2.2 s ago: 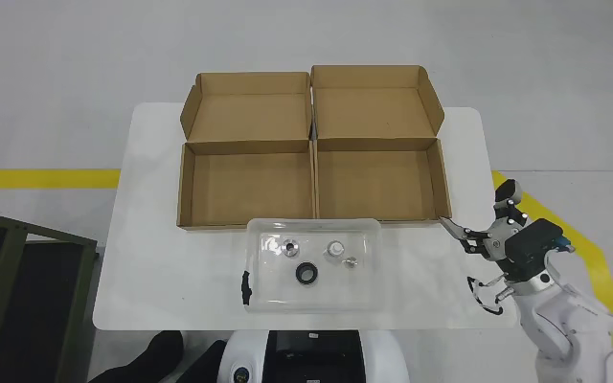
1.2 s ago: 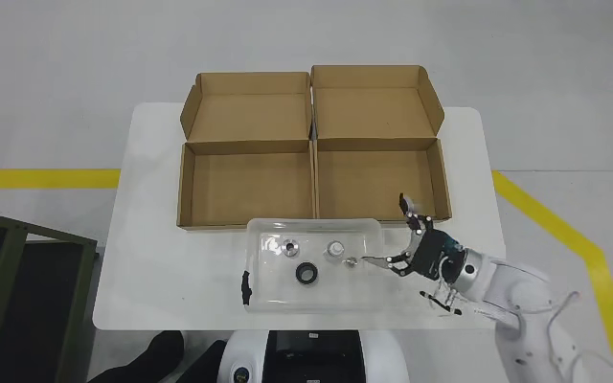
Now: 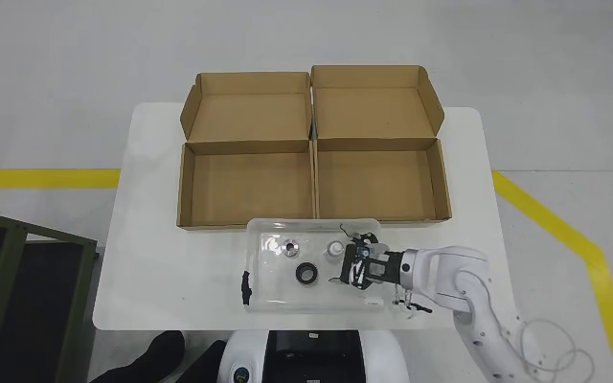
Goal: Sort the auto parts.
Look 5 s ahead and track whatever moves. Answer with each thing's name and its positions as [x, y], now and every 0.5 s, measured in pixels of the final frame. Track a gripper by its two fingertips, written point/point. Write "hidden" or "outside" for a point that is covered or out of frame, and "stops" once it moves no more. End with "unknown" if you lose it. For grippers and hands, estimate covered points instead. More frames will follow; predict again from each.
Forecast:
white plastic bottle: [334, 252] [333, 252] [329, 255] [315, 257] [317, 234] [335, 194] [328, 192] [335, 189] [347, 178] [340, 180] [340, 185]
robot's right gripper: [331, 283]/[343, 226] [329, 267]/[336, 237] [326, 261]/[329, 243] [310, 268]/[313, 245] [299, 251]/[304, 223] [331, 208]/[341, 176] [322, 204]/[331, 177] [330, 196]/[339, 177] [341, 180]/[350, 165] [331, 183]/[340, 170] [331, 184]/[340, 172]

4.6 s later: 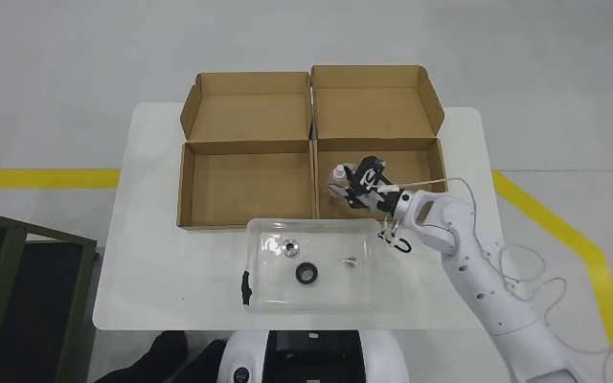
small yellowish part with silver top: [351, 262] [351, 262] [351, 262] hidden hidden [351, 262] [350, 262] [346, 262] [314, 259] [293, 244] [306, 208]
robot's right gripper: [330, 184]/[338, 170] [331, 186]/[339, 173] [328, 203]/[358, 156] [336, 265]/[352, 198] [348, 296]/[352, 230] [347, 292]/[349, 233] [349, 275]/[349, 247] [344, 266]/[344, 255] [318, 261]/[318, 248] [281, 257]/[284, 242] [303, 211]/[309, 194]

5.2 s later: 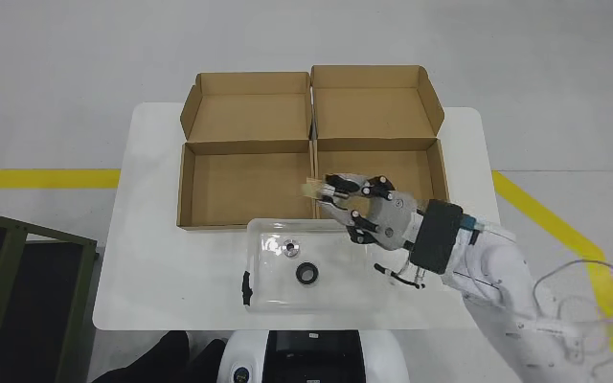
small yellowish part with silver top: [318, 191] [354, 165] [352, 170] [361, 181] [381, 187] [377, 187] hidden hidden [368, 190] stops
robot's right gripper: [320, 196]/[327, 178] [360, 172]/[372, 153] [348, 176]/[358, 160] [361, 184]/[368, 172] [377, 186]/[384, 176] [369, 188]/[375, 179] [363, 190]/[368, 181] [359, 195]/[369, 178] [356, 193]/[374, 160] [335, 243]/[349, 197] [315, 278]/[322, 227]

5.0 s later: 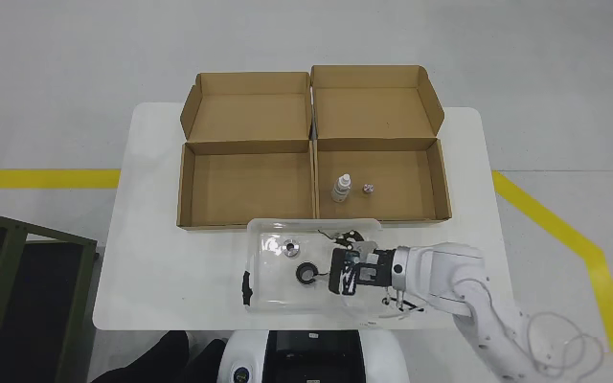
black cylindrical sleeve: [306, 273] [306, 273] [306, 273] [304, 273] [300, 267] [290, 254] [297, 224] [320, 198] [324, 192] [293, 212] [274, 205]
robot's right gripper: [315, 278]/[322, 227] [307, 294]/[311, 241] [303, 295]/[306, 245] [298, 286]/[299, 258] [294, 279]/[296, 249] [283, 268]/[287, 233] [289, 240]/[297, 201] [312, 216]/[323, 173] [325, 207]/[337, 160] [280, 234]/[286, 195] [268, 220]/[275, 188]

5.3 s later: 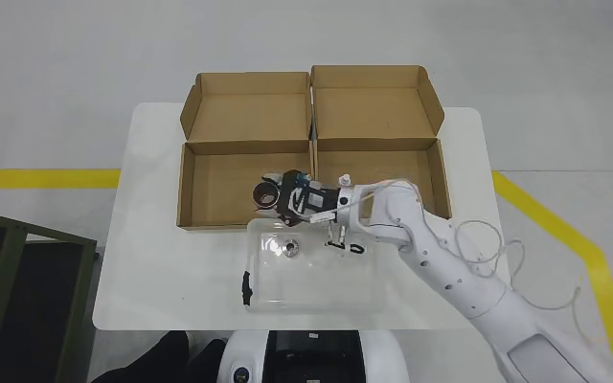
black cylindrical sleeve: [266, 196] [247, 188] [251, 189] [254, 191] [258, 193] stops
robot's right gripper: [257, 210]/[265, 180] [239, 201]/[247, 173] [242, 198]/[250, 174] [247, 201]/[255, 178] [241, 211]/[258, 156] [247, 240]/[256, 172] [269, 279]/[271, 209] [282, 294]/[280, 228] [286, 281]/[287, 236] [284, 266]/[286, 236] [282, 259]/[283, 242]

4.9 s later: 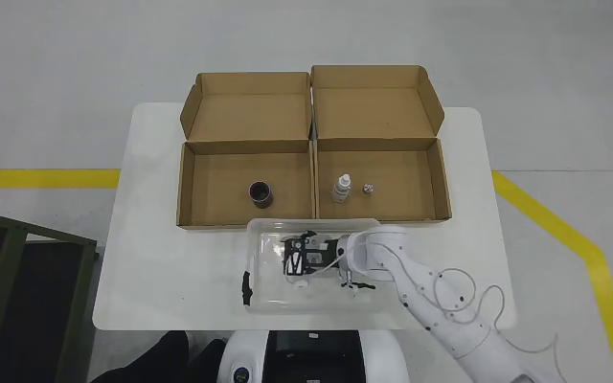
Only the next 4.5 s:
silver metal bushing: hidden [280, 249] [276, 234] [310, 197] [314, 194] [310, 199] [302, 203] [289, 195] [285, 190] hidden
robot's right gripper: [283, 259]/[284, 242] [273, 256]/[275, 237] [267, 244]/[270, 219] [296, 208]/[304, 178] [333, 188]/[345, 155] [308, 200]/[317, 171] [291, 212]/[297, 190] [281, 201]/[286, 182] [275, 195]/[280, 179] [277, 194]/[281, 179]

